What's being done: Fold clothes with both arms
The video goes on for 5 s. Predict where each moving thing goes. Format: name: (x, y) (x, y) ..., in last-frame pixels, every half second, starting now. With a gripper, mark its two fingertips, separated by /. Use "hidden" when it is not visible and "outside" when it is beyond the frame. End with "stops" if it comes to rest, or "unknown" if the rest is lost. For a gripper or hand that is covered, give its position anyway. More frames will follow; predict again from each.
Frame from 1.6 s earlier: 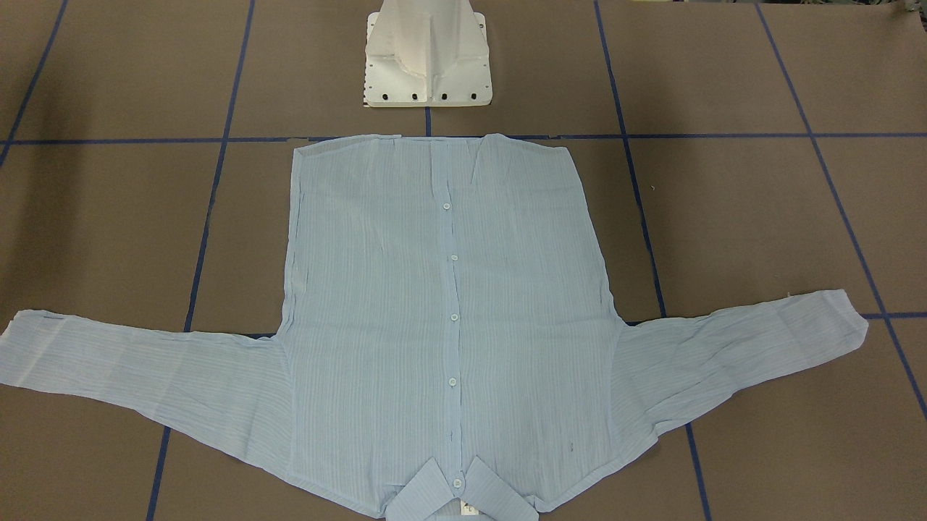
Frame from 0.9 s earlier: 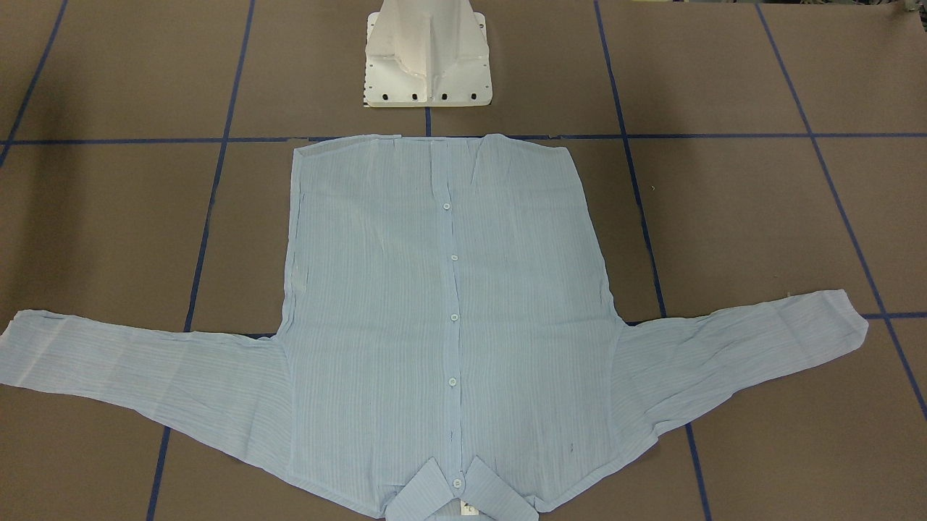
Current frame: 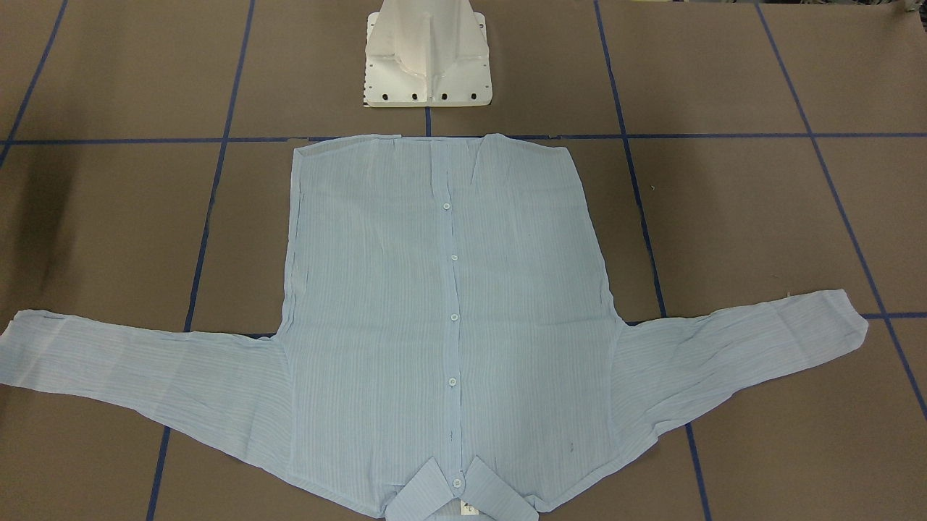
robot's right gripper: outside (20, 331)/outside (27, 342)/outside (20, 345)/outside (9, 348)/(9, 348) (13, 348)/(3, 348) (15, 347)/outside (13, 347)/outside (3, 346)/(3, 346) (12, 360)/(12, 360) (51, 378)/(51, 378)

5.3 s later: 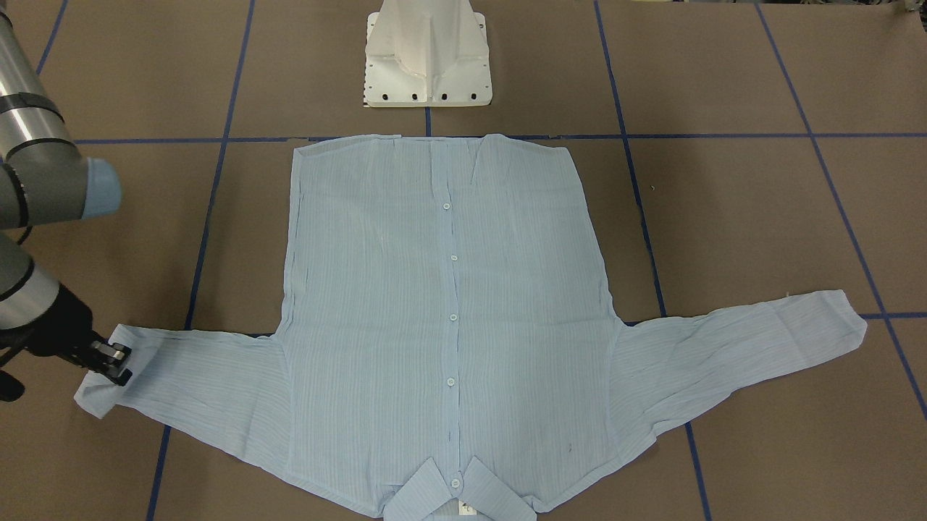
light blue button-up shirt: (456, 336) (466, 334) (476, 333) (485, 331) stops
robot's left gripper: outside outside outside outside outside outside outside outside outside/(925, 198) outside/(892, 248) (917, 279)/(865, 272)
robot's right gripper: (127, 380)/(126, 380) (278, 376)/(278, 376) (421, 347)/(421, 347) (495, 307)/(495, 308) (524, 290)/(523, 290) (542, 290)/(525, 293) (530, 290)/(472, 293) (366, 300)/(297, 311) (122, 269)/(38, 294) outside outside

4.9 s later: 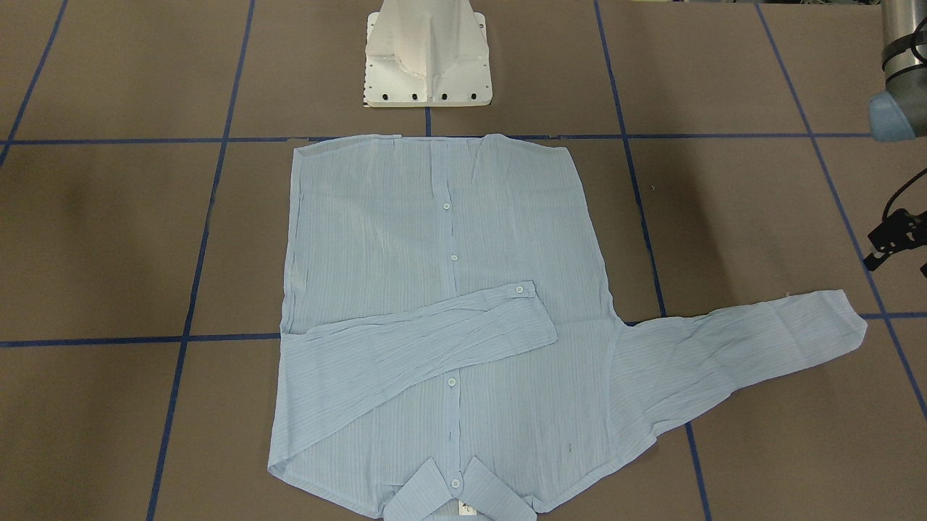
light blue button-up shirt: (490, 331) (490, 331) (490, 331) (490, 331) (490, 331) (490, 331) (490, 331) (489, 331) (487, 331) (482, 331) (469, 329)
robot's left gripper: (922, 275)/(869, 268) (900, 294)/(854, 291) (873, 301)/(831, 298) (857, 299)/(821, 296) (857, 299)/(824, 297) (857, 299)/(825, 297) (851, 299)/(826, 297) (845, 299)/(831, 298) (828, 299)/(827, 299) (777, 290)/(777, 290) (638, 301)/(637, 301)

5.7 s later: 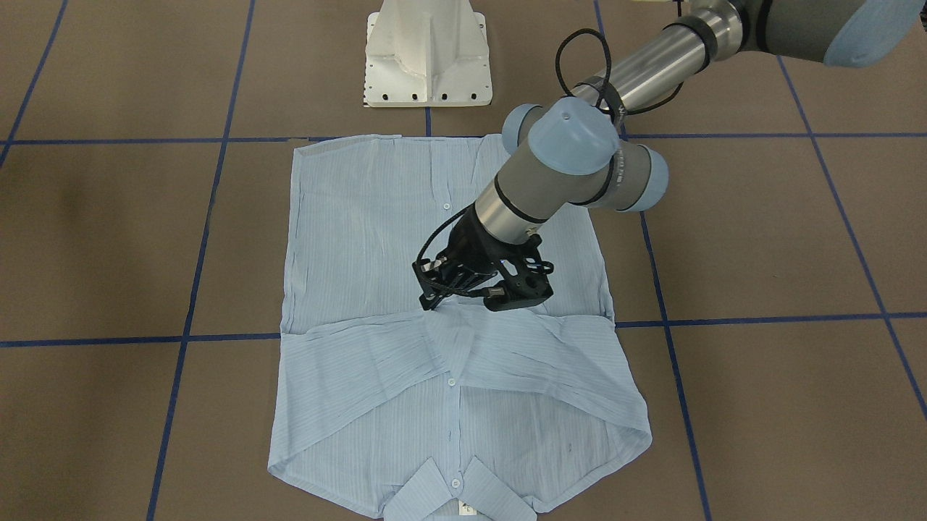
robot's left gripper: (430, 305)/(430, 305) (382, 284)/(382, 284) (366, 256)/(346, 253) (428, 226)/(380, 212) (508, 189)/(461, 175) (557, 146)/(509, 137) (566, 124)/(522, 117) (577, 134)/(537, 131) (581, 149)/(546, 148) (579, 157)/(550, 158) (577, 166)/(549, 167)
robot's right gripper: outside outside outside outside (126, 171)/(65, 175) (214, 129)/(160, 130) (264, 108)/(215, 105) (272, 105)/(224, 102) stops

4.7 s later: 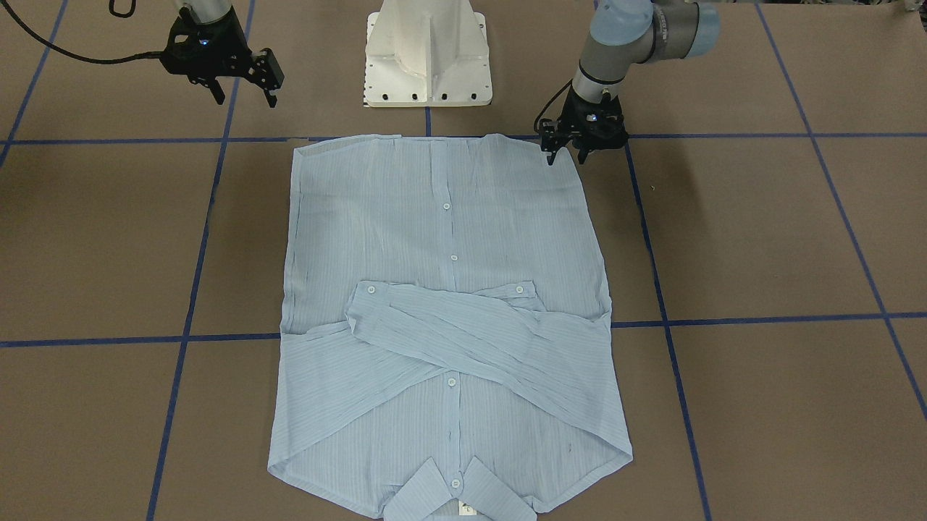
robot's left gripper: (579, 163)/(550, 163) (573, 165)/(549, 165) (565, 162)/(558, 161) (568, 163)/(561, 163) (564, 163)/(564, 163) (559, 158)/(558, 158) stops
robot's right gripper: (272, 106)/(225, 103) (272, 106)/(225, 103) (272, 106)/(224, 103) (272, 107)/(224, 104) (270, 109)/(222, 105) (276, 127)/(231, 125) (287, 138)/(256, 136) (305, 149)/(278, 148) (305, 152)/(282, 151) (308, 153)/(291, 152) (305, 155)/(292, 155)

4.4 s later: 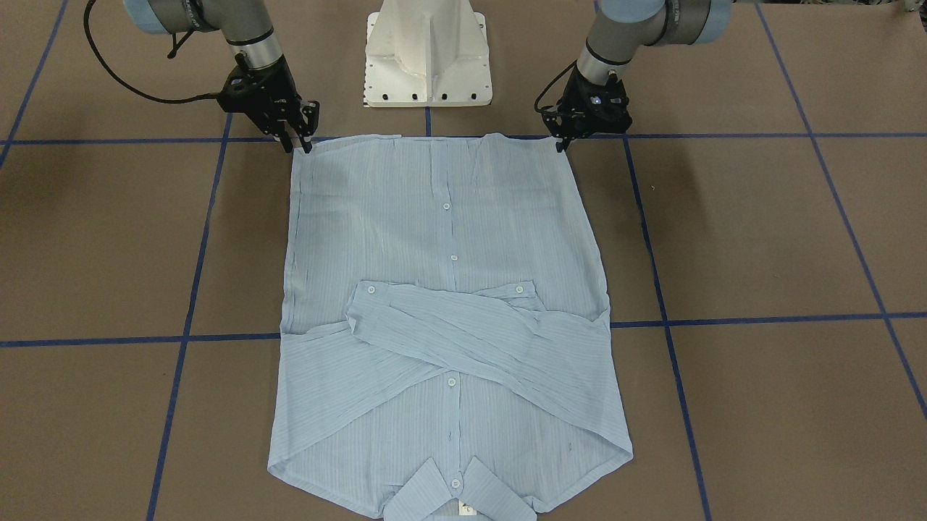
light blue button-up shirt: (448, 327) (448, 327) (448, 327) (441, 313) (434, 290) (426, 260) (419, 231) (418, 233) (418, 249) (419, 265) (418, 269)
robot's left gripper: (560, 151)/(560, 151) (560, 151)/(560, 151) (559, 149)/(559, 149) (552, 133)/(552, 133) (541, 73)/(541, 73) (532, 13)/(532, 13) (544, 51)/(544, 51) (549, 101)/(549, 101) (555, 145)/(555, 145) (569, 186)/(569, 186) (568, 218)/(568, 218)
robot's right gripper: (308, 153)/(291, 152) (305, 155)/(292, 154) (296, 156)/(296, 156) (286, 137)/(286, 137) (277, 59)/(277, 59) (260, 0)/(260, 0) (267, 48)/(267, 48) (278, 107)/(278, 107) (280, 157)/(280, 157) (271, 210)/(271, 210) (252, 249)/(252, 249)

